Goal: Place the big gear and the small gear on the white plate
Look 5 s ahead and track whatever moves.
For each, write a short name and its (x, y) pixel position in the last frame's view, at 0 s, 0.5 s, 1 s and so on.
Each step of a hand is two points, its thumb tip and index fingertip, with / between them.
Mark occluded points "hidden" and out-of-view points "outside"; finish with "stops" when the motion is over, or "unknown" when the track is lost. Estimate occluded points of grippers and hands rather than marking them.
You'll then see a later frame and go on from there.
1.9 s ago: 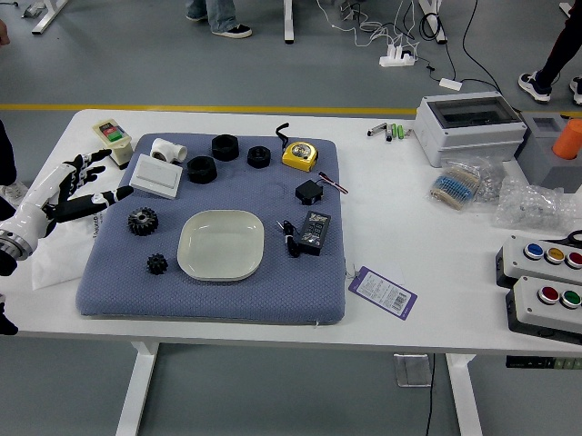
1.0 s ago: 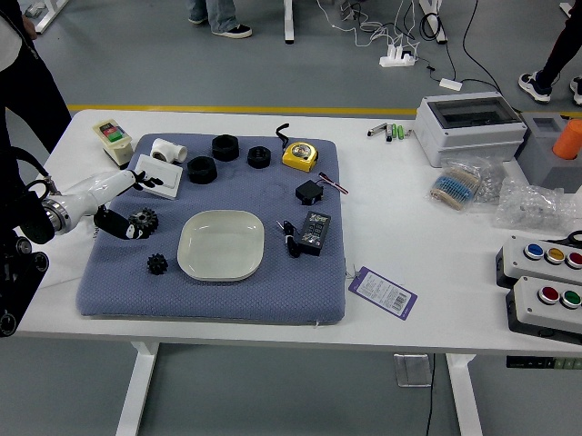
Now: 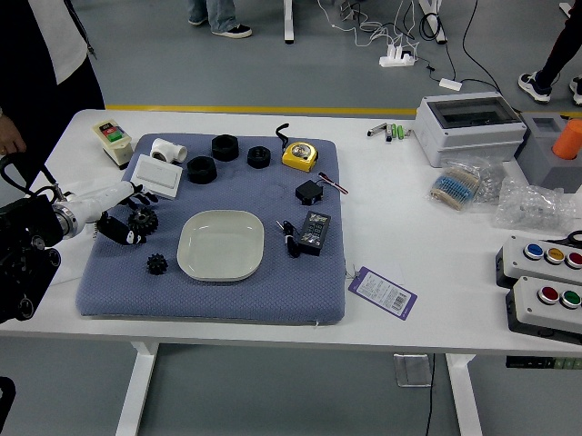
big black gear: (143, 221) (143, 221) (151, 218) (177, 198) (216, 220) (216, 252) stops
white and black robot hand: (145, 240)/(157, 201) (145, 237)/(154, 209) (154, 232)/(161, 205) (179, 213)/(189, 184) (216, 235)/(229, 207) (214, 266)/(229, 236) (216, 257)/(240, 208) (171, 266)/(189, 218) (156, 274)/(171, 234) (158, 276)/(169, 252) (161, 275)/(169, 255)

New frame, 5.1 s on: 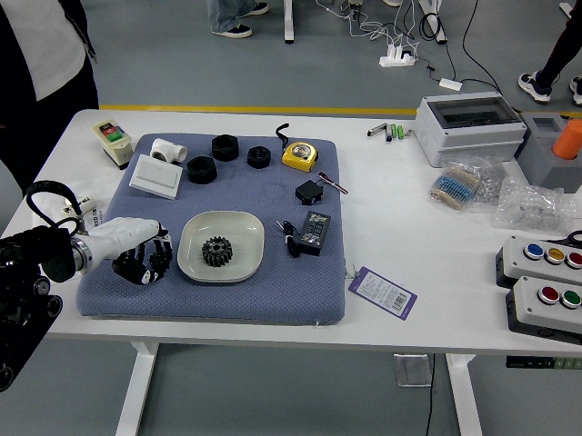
small black gear: (159, 262) (156, 243) (206, 229) (221, 247) (216, 245) (214, 239) (214, 243) stops
white and black robot hand: (162, 274)/(169, 254) (160, 257)/(167, 238) (204, 243)/(216, 224) (227, 263)/(238, 247) (223, 260)/(234, 243) (214, 253)/(226, 234) (214, 266)/(227, 233) (217, 266)/(230, 220) (213, 247)/(229, 194) (202, 179)/(198, 129) (116, 144)/(139, 111)

